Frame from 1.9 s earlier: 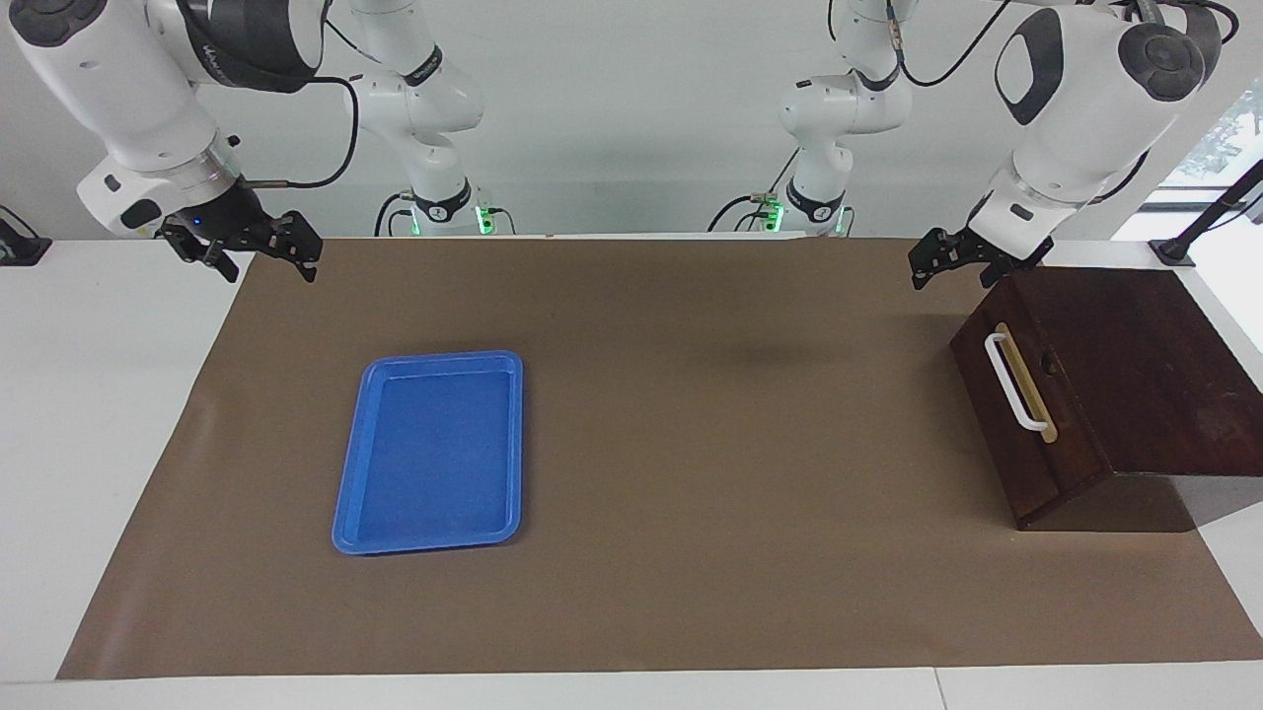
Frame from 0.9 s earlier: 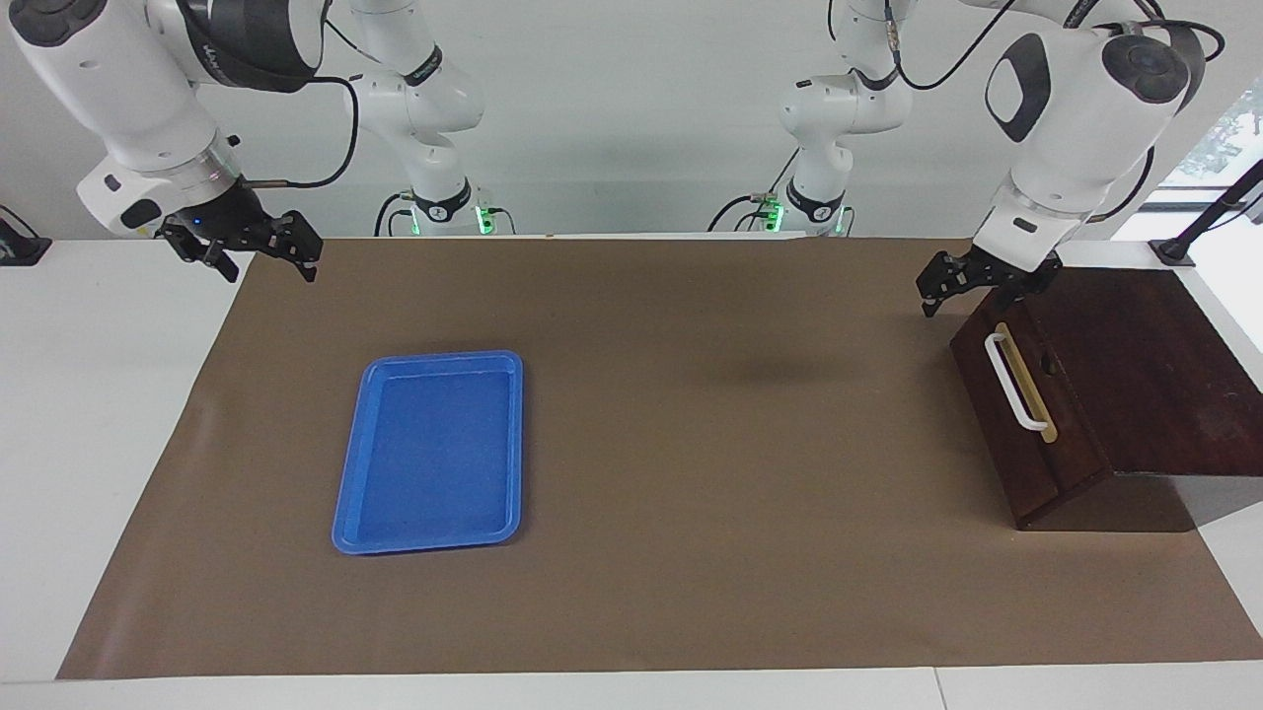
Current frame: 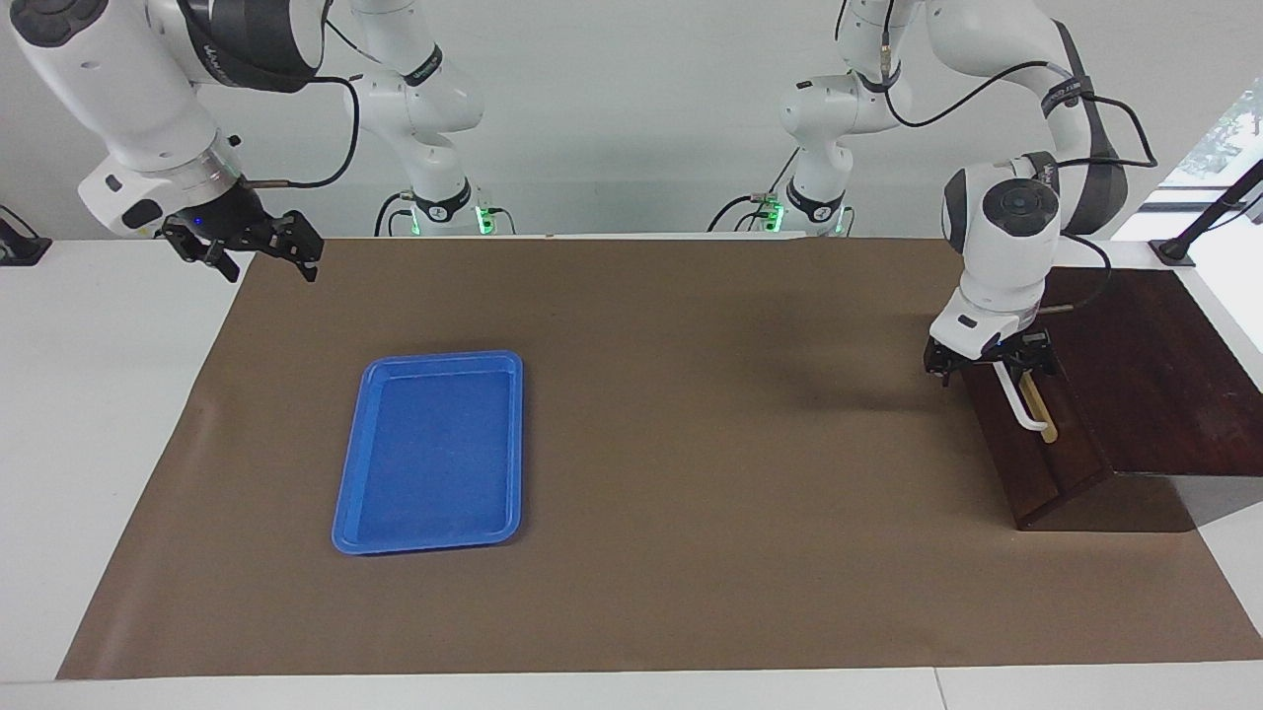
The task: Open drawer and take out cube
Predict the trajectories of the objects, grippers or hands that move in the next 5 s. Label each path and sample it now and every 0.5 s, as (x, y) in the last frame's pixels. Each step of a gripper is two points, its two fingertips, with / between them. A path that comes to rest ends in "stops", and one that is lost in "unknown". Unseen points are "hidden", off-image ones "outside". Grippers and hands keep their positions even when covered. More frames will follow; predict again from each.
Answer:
wooden drawer with white handle: (1109, 392) (1096, 393) (1008, 394) stops
yellow cube: hidden hidden (953, 363) (949, 365) (949, 367) (949, 367) (950, 367) (956, 360) (921, 335) (759, 335) (646, 328)
robot's left gripper: (956, 386)/(1021, 382) (936, 392)/(999, 389) (833, 391)/(892, 383) (824, 376)/(882, 364) (960, 368)/(987, 328) (980, 394)/(966, 345) (969, 387)/(950, 340) (985, 373)/(971, 344) (901, 347)/(884, 317) (731, 349)/(712, 324) (655, 337)/(639, 314)
robot's right gripper: (236, 276)/(309, 276) (236, 276)/(308, 276) (237, 276)/(309, 276) (237, 276)/(309, 276) (238, 276)/(310, 276) (239, 276)/(311, 276) (240, 276)/(312, 276) (252, 278)/(321, 279) (386, 290)/(429, 314) (484, 319)/(503, 355) (548, 324)/(571, 359)

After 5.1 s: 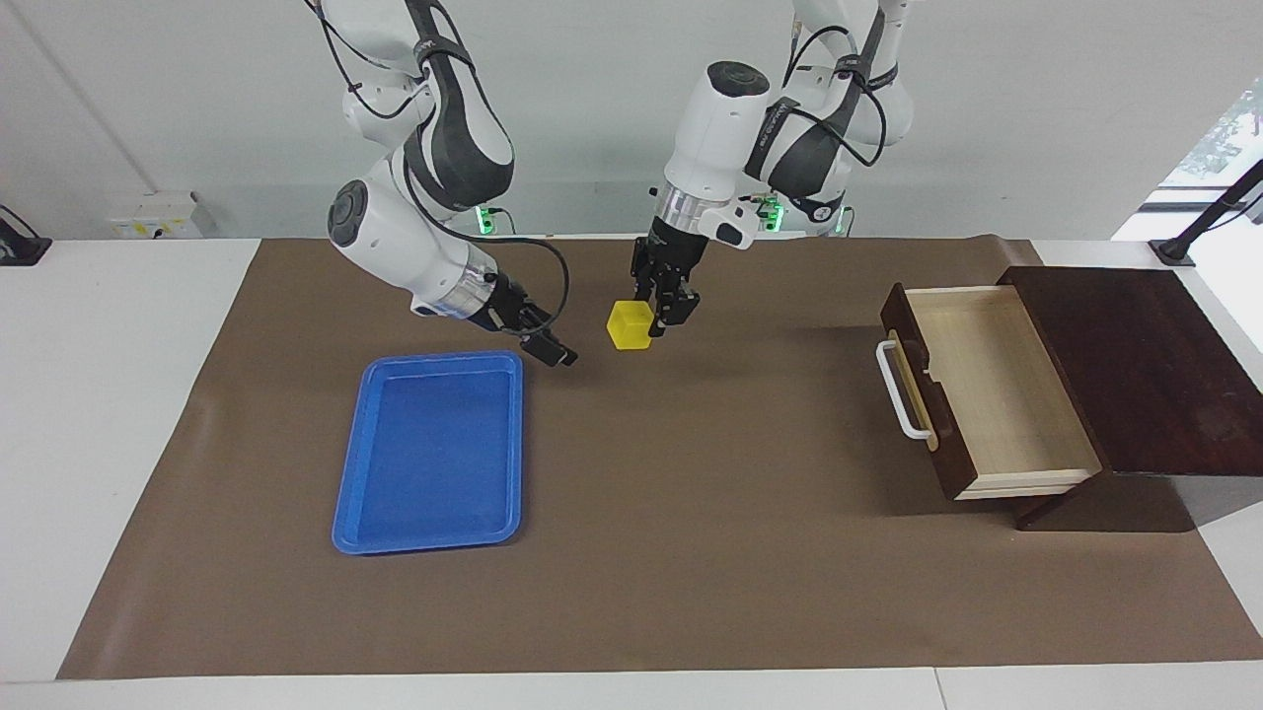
yellow cube: (629, 325) (620, 327) (622, 327) (624, 327) (625, 329) (605, 338) (567, 355) (530, 364) (494, 373) (477, 384) (479, 386)
robot's left gripper: (649, 335)/(633, 312) (642, 338)/(626, 316) (642, 341)/(626, 318) (642, 342)/(627, 319) (643, 343)/(627, 319) (675, 357)/(647, 319) (810, 404)/(789, 360) (907, 411)/(892, 366) stops
robot's right gripper: (554, 326)/(577, 361) (580, 337)/(604, 372) (604, 328)/(631, 361) (609, 329)/(635, 360) (615, 338)/(631, 358) (615, 340)/(631, 359) (551, 365)/(559, 390) (463, 384)/(463, 412) (473, 379)/(478, 405) stops

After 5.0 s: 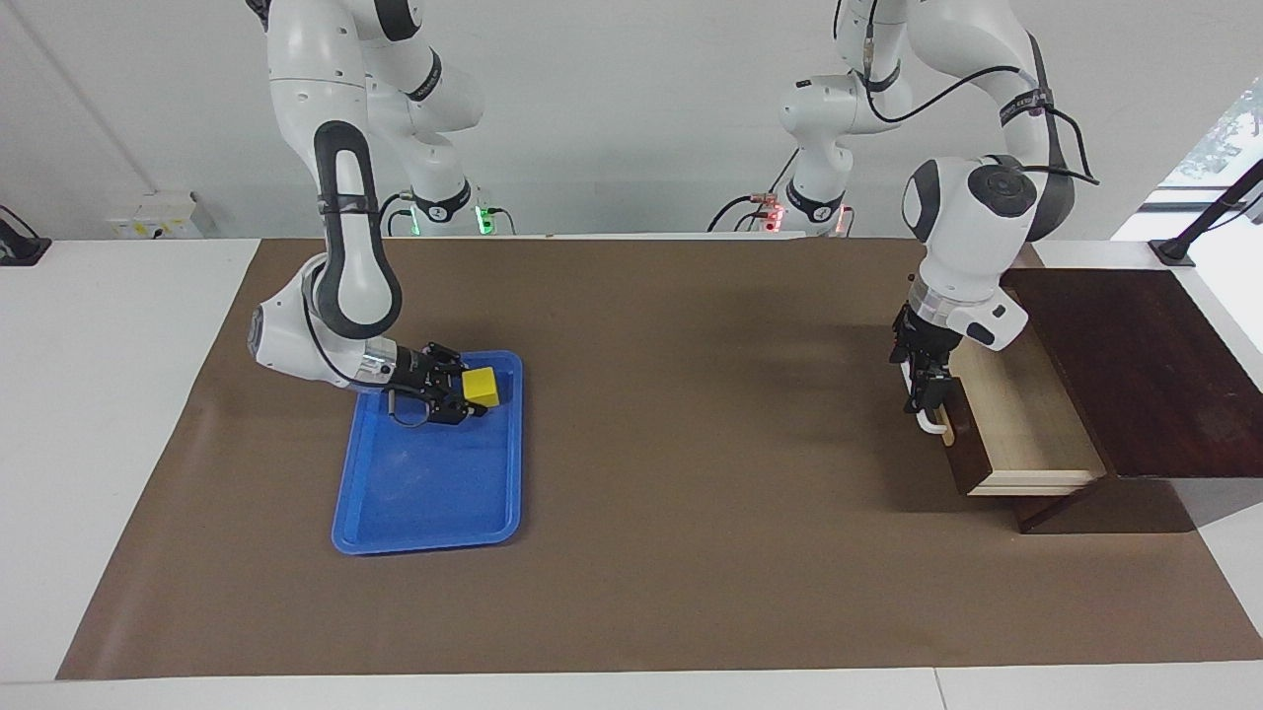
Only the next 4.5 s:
wooden drawer with white handle: (1020, 394) (1020, 394) (1023, 394) (1052, 394) (1109, 392) stops
robot's left gripper: (912, 411)/(897, 365) (882, 410)/(875, 365) (924, 412)/(913, 367) (1000, 406)/(991, 361) (1020, 403)/(1011, 359) (949, 391)/(962, 347) (956, 312)/(1002, 282) (928, 305)/(982, 288) (922, 282)/(980, 269) (917, 279)/(975, 267)
robot's right gripper: (481, 382)/(485, 410) (475, 375)/(481, 416) (463, 349)/(471, 394) (391, 308)/(418, 343) (292, 293)/(354, 297) (241, 253)/(315, 248) (242, 271)/(314, 268) (238, 259)/(310, 257) stops

